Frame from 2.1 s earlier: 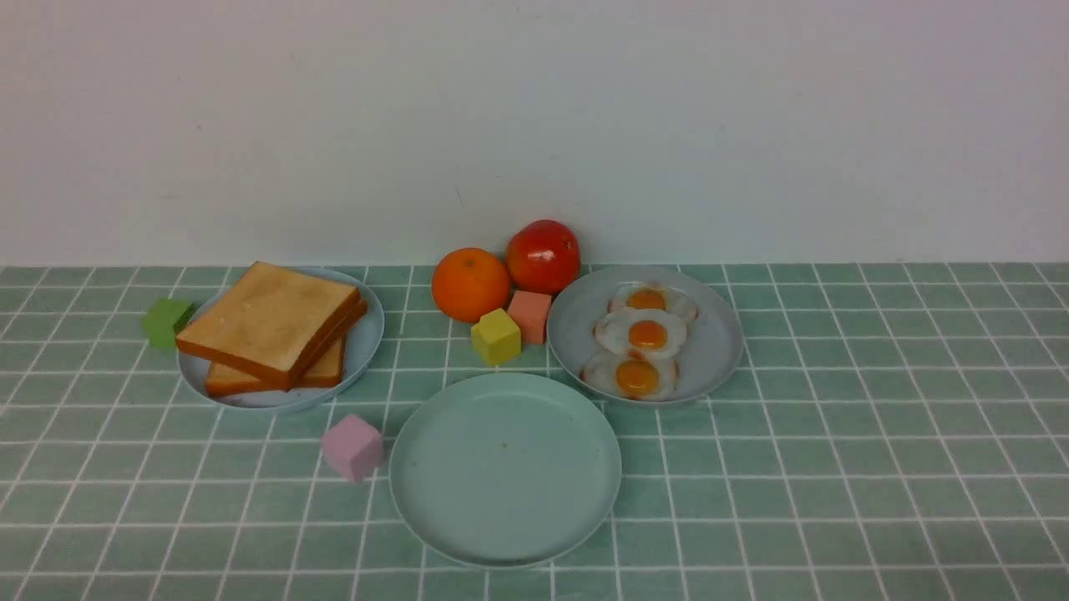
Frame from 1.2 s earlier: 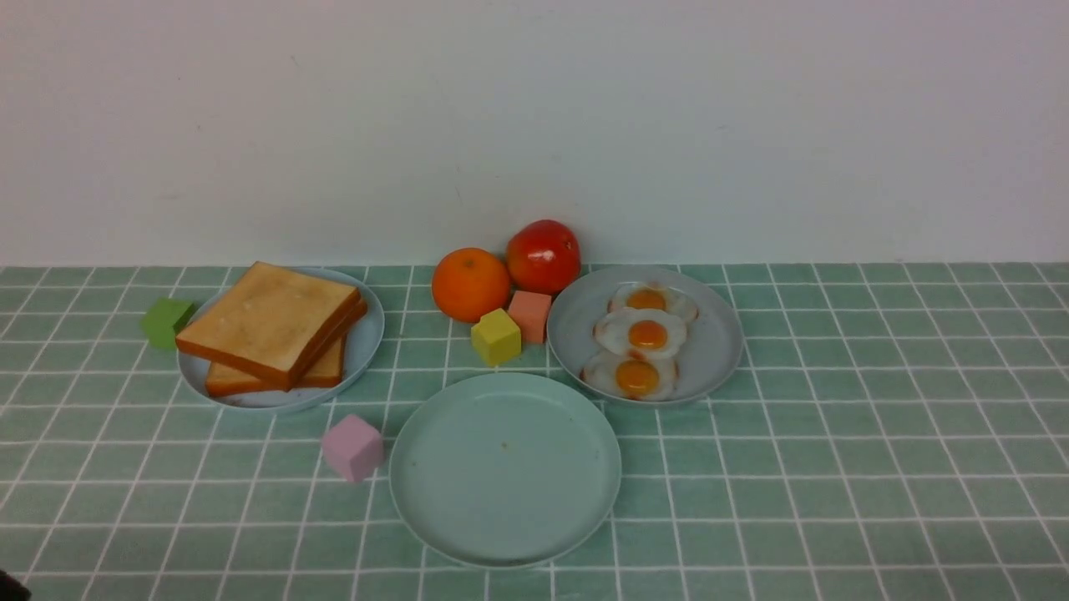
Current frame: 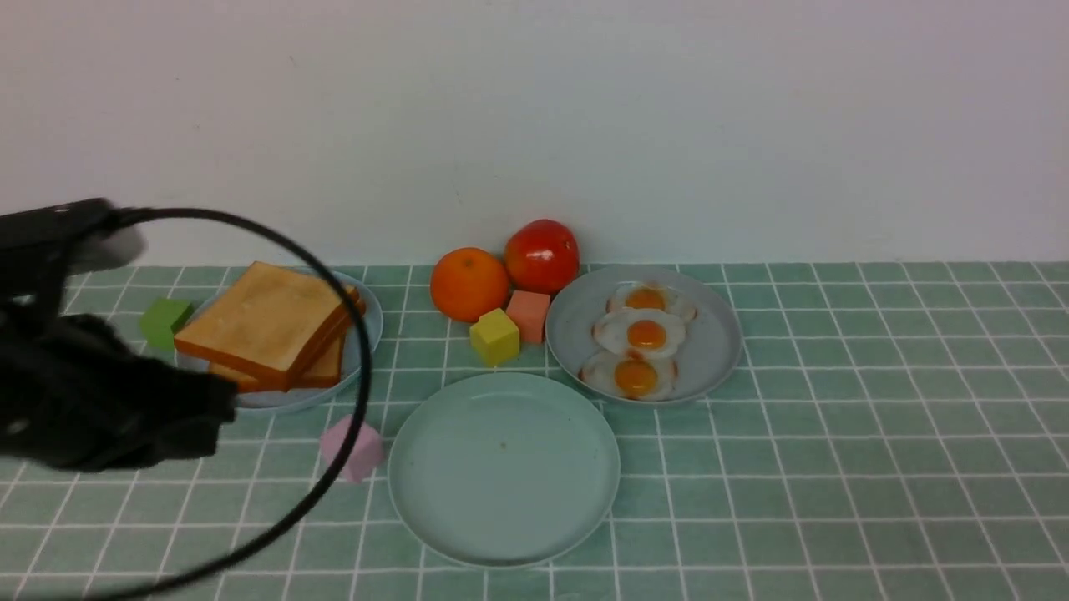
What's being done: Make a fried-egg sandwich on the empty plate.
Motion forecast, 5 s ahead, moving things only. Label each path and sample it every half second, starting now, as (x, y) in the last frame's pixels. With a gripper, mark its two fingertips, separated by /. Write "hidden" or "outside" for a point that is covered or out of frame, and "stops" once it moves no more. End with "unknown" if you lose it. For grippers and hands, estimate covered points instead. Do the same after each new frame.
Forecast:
toast slice: (269, 319) (268, 320) (268, 321) (266, 321) (272, 291) (416, 367) (510, 445) (512, 464) stops
robot's left gripper: (195, 443)/(195, 443) (311, 333)/(311, 333) (293, 320)/(326, 329) (283, 336)/(313, 345) (284, 315)/(291, 316) (485, 418)/(490, 424) (523, 472)/(526, 477) (515, 453)/(547, 502) (514, 293)/(522, 298) (338, 345)/(338, 345) (331, 320)/(331, 320)
robot's right gripper: outside outside outside outside outside outside outside outside (836, 365)/(877, 364) (700, 320)/(728, 334) (672, 330)/(697, 346)

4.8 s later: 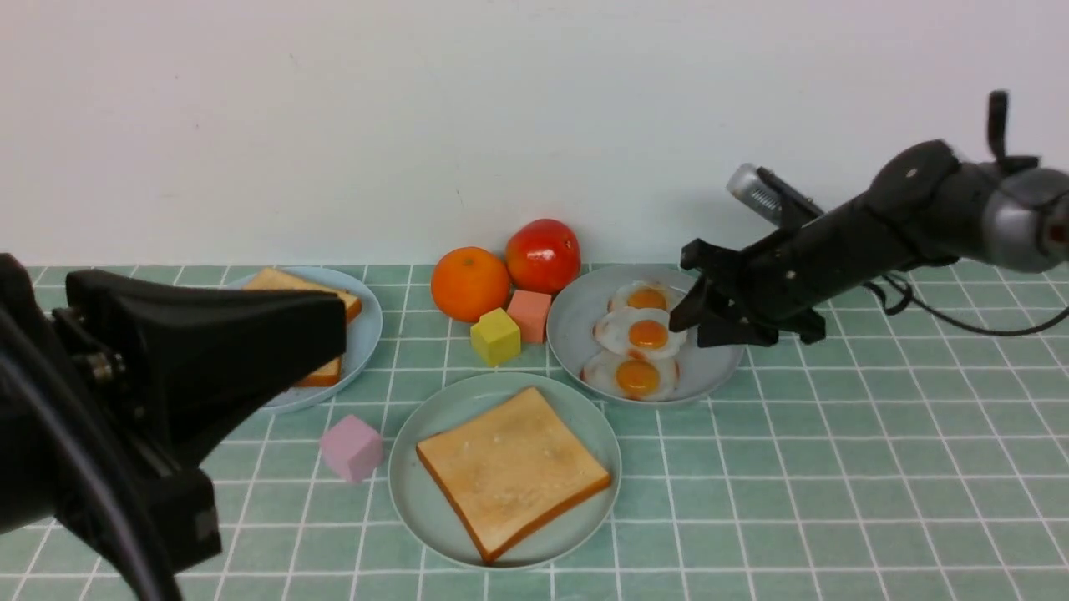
fried egg: (641, 334) (641, 334) (638, 332) (580, 376) (523, 420) (499, 449) (509, 463) stops
robot's left gripper: (331, 322)/(331, 322) (331, 315)/(331, 315) (331, 314)/(331, 314) (324, 322)/(324, 322) (291, 370)/(291, 370) (283, 393)/(283, 393) (281, 400)/(282, 401) (428, 455)/(428, 456) (321, 336)/(327, 337) (288, 321)/(328, 337) (297, 344)/(317, 352)
robot's right gripper: (673, 322)/(698, 336) (665, 320)/(689, 338) (661, 318)/(680, 334) (671, 258)/(678, 263) (569, 356)/(577, 359) (518, 403)/(526, 407) (556, 393)/(598, 410) (831, 320)/(836, 319) (1048, 370)/(1050, 369) (1057, 386)/(1060, 385) (1049, 390)/(1053, 389)

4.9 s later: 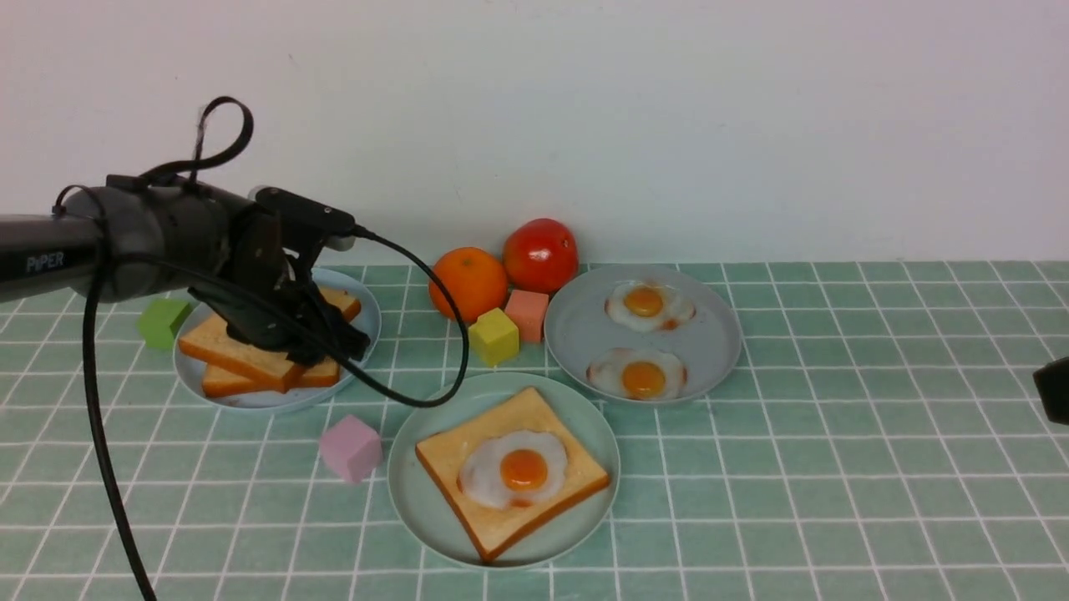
toast slice: (271, 329) (259, 304) (469, 399) (518, 444) (517, 458) (516, 469) stops
robot's left gripper: (292, 342)/(325, 355) (295, 302)/(295, 302) (471, 412)/(472, 413) (531, 462)/(532, 463) (534, 486)/(536, 489) (524, 466)/(550, 508) (519, 314)/(533, 322) (179, 515)/(179, 515) outside outside outside
robot's right gripper: (1049, 390)/(1053, 388) outside outside outside outside outside outside outside outside outside outside

